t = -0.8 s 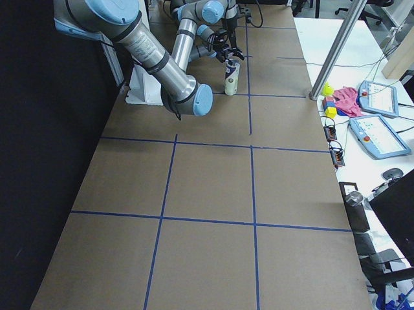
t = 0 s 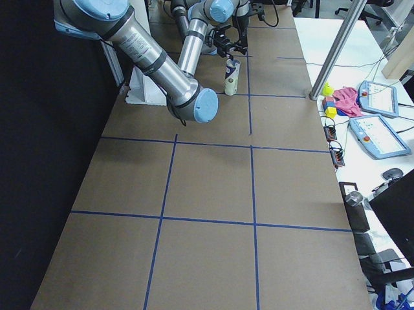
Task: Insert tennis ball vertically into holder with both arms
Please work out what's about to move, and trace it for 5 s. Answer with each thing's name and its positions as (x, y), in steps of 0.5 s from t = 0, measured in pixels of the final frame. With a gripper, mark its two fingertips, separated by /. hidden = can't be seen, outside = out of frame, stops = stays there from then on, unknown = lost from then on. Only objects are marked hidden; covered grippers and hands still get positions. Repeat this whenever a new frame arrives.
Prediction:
robot's left gripper: (245, 53)/(234, 59) (247, 45)/(235, 52) (253, 41)/(242, 50) (263, 33)/(252, 43) (270, 21)/(259, 32) (267, 5)/(258, 14) outside outside/(234, 2) outside/(230, 4) stops
robot's right gripper: (243, 42)/(246, 54) (251, 64)/(257, 75) (255, 98)/(267, 110) (240, 148)/(255, 163) (221, 183)/(232, 203) (209, 199)/(218, 221) (209, 201)/(217, 224) stops

